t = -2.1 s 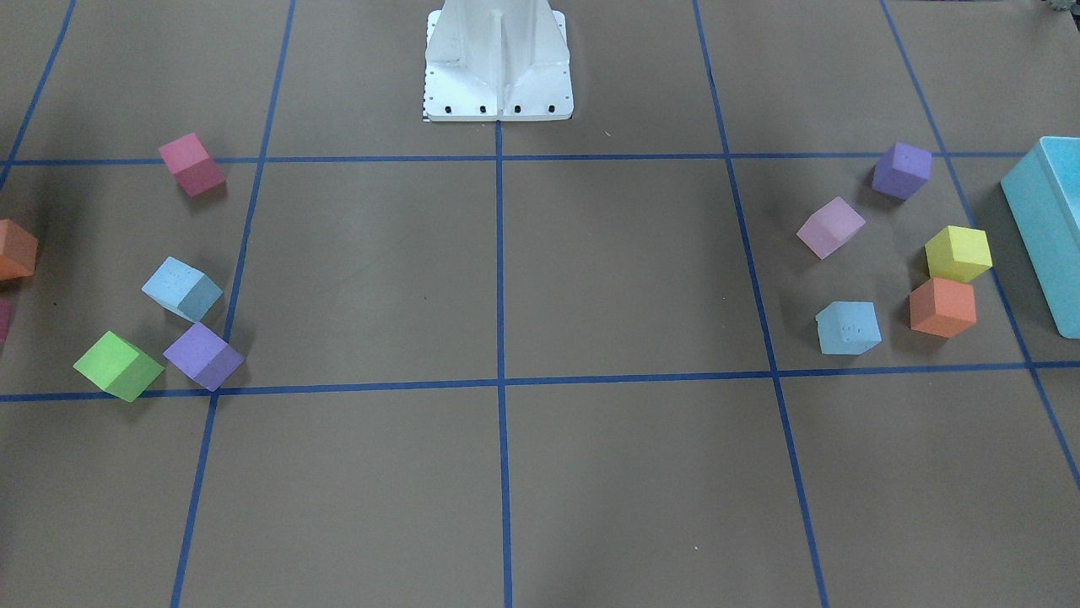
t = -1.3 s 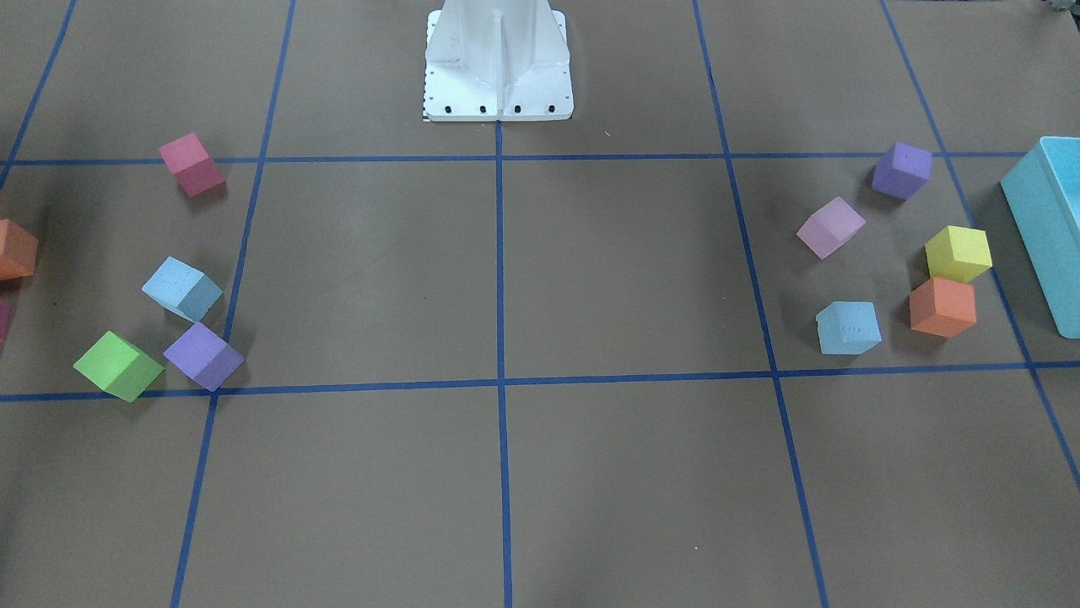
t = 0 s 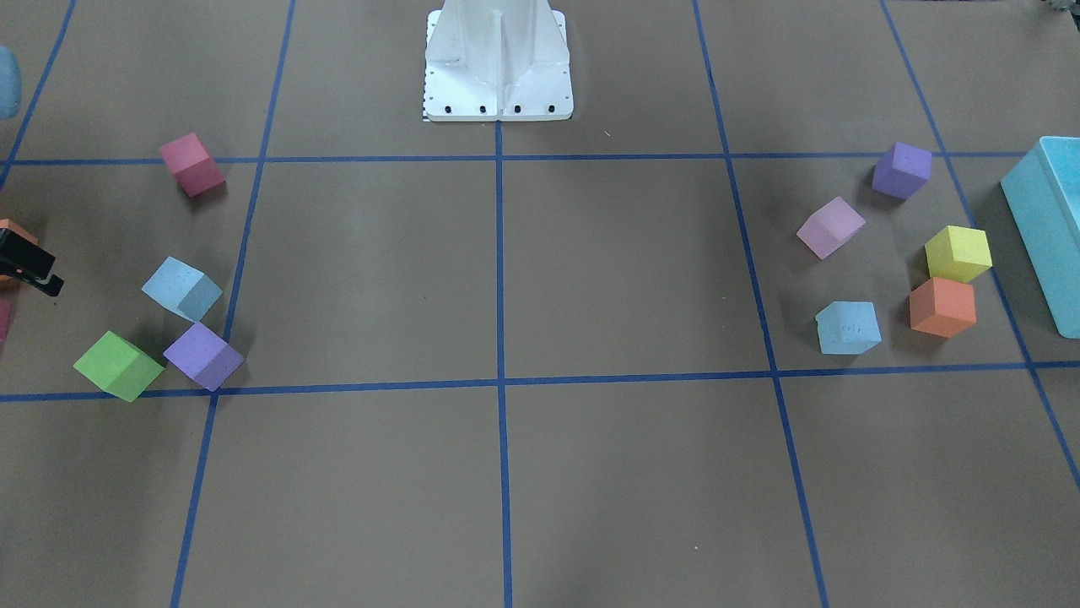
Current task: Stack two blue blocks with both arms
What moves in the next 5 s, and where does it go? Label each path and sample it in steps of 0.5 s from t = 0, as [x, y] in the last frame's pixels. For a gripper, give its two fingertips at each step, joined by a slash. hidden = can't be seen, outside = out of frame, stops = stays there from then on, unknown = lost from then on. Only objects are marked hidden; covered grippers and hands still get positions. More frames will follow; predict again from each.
robot's right gripper: [53, 290]/outside [141, 291]/[75, 287] [166, 288]/[102, 282] [181, 289]/[118, 283] [188, 287]/[126, 281] [195, 287]/[134, 280] [192, 289]/[132, 280] [208, 293]/[151, 282] [216, 292]/[160, 282] [217, 290]/[171, 284] [215, 290]/[177, 286]

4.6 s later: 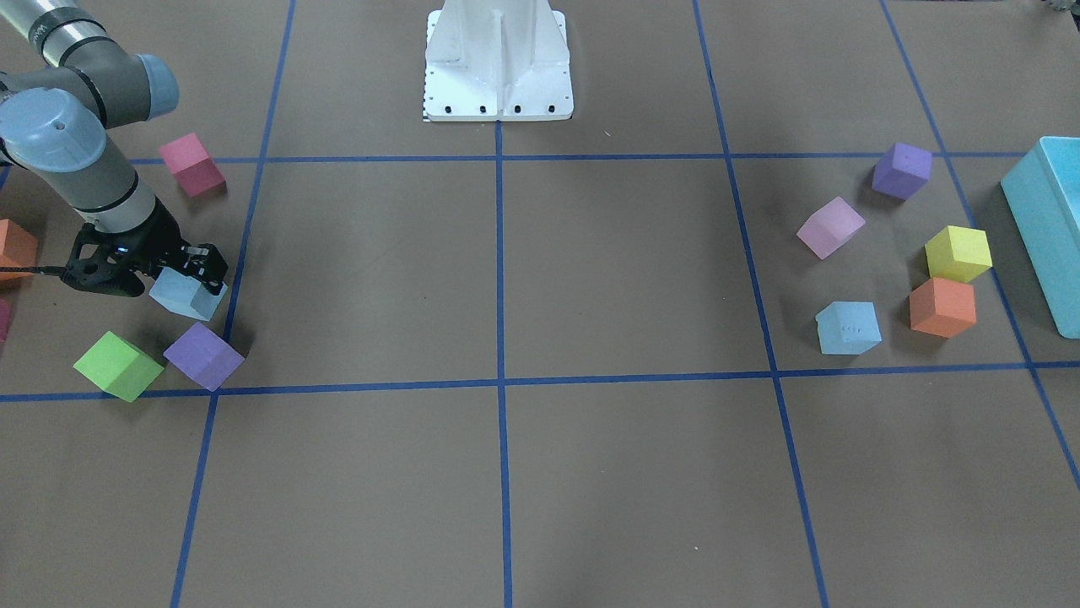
light blue block: [187, 289] [200, 281] [213, 273] [255, 264] [328, 254] [401, 244] [447, 238] [466, 235] [475, 232] stops
robot's left gripper: outside outside outside outside [1061, 250]/[1000, 257] [983, 276]/[923, 288] [933, 329]/[876, 339] [912, 339]/[855, 348] [906, 338]/[849, 346] [890, 333]/[833, 337] [893, 329]/[835, 329]
robot's right gripper: [217, 290]/[171, 284] [214, 289]/[177, 285] [217, 274]/[180, 271] [284, 262]/[247, 264] [374, 252]/[334, 254] [430, 237]/[390, 240] [469, 234]/[429, 237] [490, 231]/[452, 233] stops

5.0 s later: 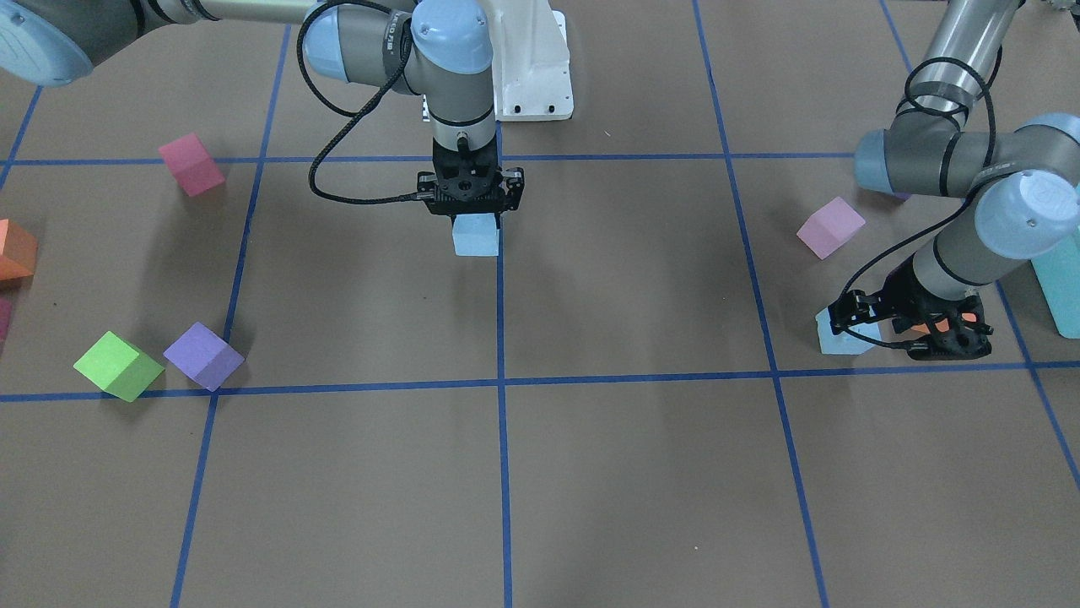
light blue block: [476, 230] [482, 234] [488, 238] [494, 243] stops
light blue block: [849, 328] [849, 328] [849, 328] [849, 328] [849, 328] [837, 329] [816, 333] [792, 336] [683, 332] [597, 318] [543, 298]
robot's left gripper: [892, 329]/[835, 329] [886, 327]/[829, 328] [885, 327]/[827, 328] [885, 328]/[828, 329] [876, 326]/[820, 327] [863, 326]/[820, 328] [850, 327]/[817, 328] [803, 331]/[770, 334] [697, 325]/[661, 330] [599, 312]/[562, 318] [555, 292]/[518, 297]
robot's right gripper: [495, 227]/[458, 229] [496, 229]/[458, 230] [505, 231]/[467, 232] [513, 242]/[476, 244] [516, 241]/[476, 244] [524, 236]/[468, 240] [513, 232]/[454, 236] [434, 236]/[370, 240] [323, 261]/[253, 268] [204, 277]/[127, 289] [160, 278]/[82, 292]

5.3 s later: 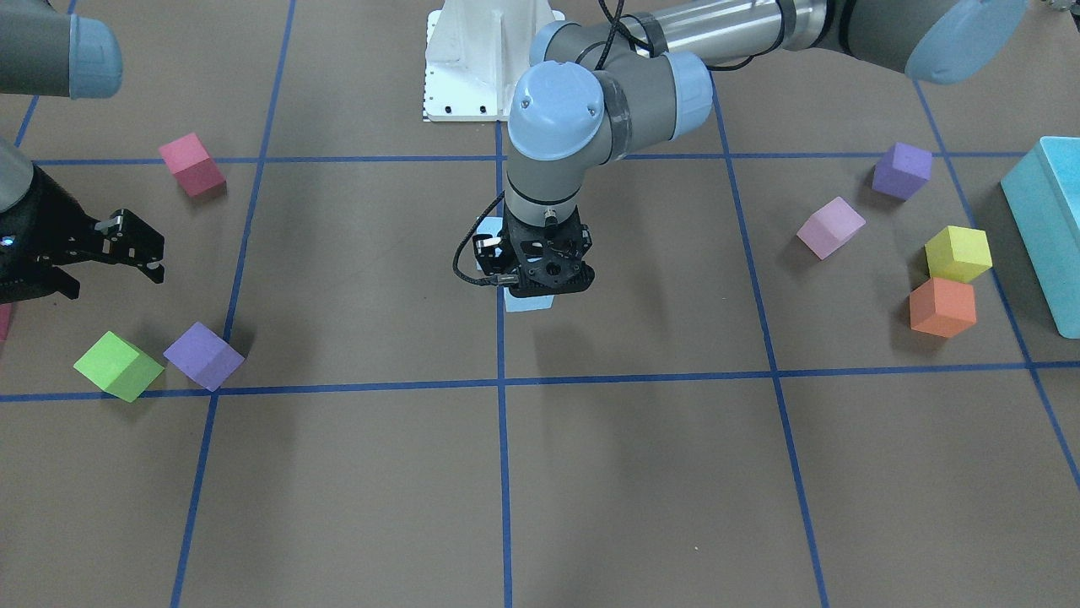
light blue block: [528, 284] [519, 264] [511, 244] [502, 224] [500, 220] stops
robot's left gripper: [545, 279]/[508, 283] [532, 251]/[497, 253] [523, 238]/[488, 239] [519, 223]/[485, 222] [518, 217]/[484, 217] [516, 216]/[482, 216] [516, 214]/[473, 213] [520, 209]/[466, 208] [530, 210]/[468, 206] [586, 226]/[519, 218] [756, 257]/[680, 250]
robot's right gripper: [159, 278]/[80, 292] [158, 278]/[80, 292] [159, 279]/[81, 293] [159, 279]/[81, 293] [158, 279]/[80, 293] [158, 279]/[80, 293] [158, 279]/[80, 293] [158, 279]/[80, 293] [159, 278]/[81, 293] [140, 283]/[59, 300] [28, 305]/outside

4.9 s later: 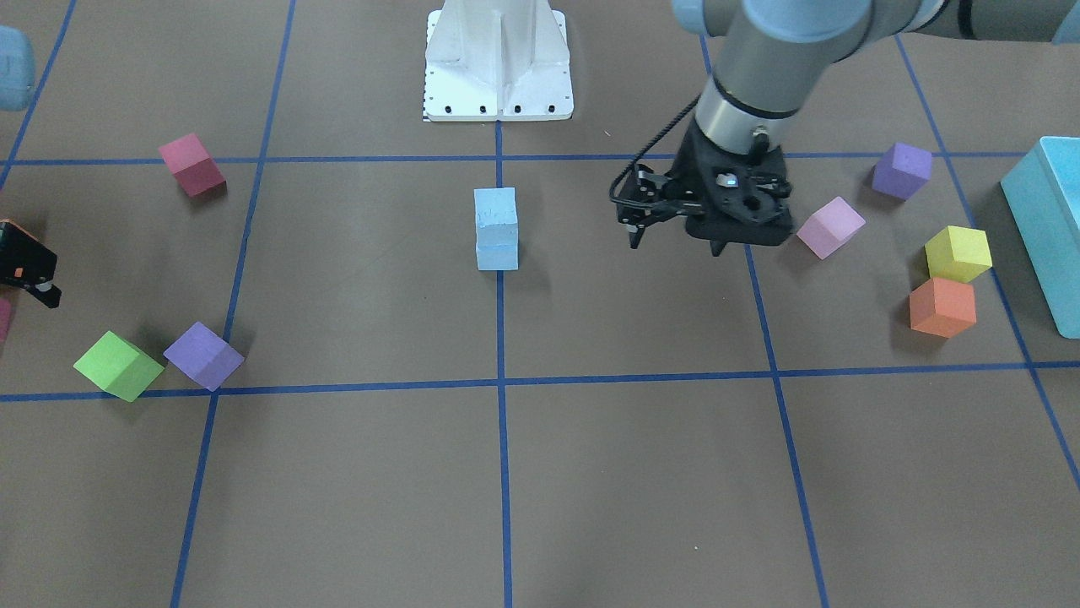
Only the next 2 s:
robot's left gripper: [709, 252]/[635, 244] [951, 262]/[865, 253] outside outside outside
robot's right gripper: [55, 301]/outside outside outside outside outside

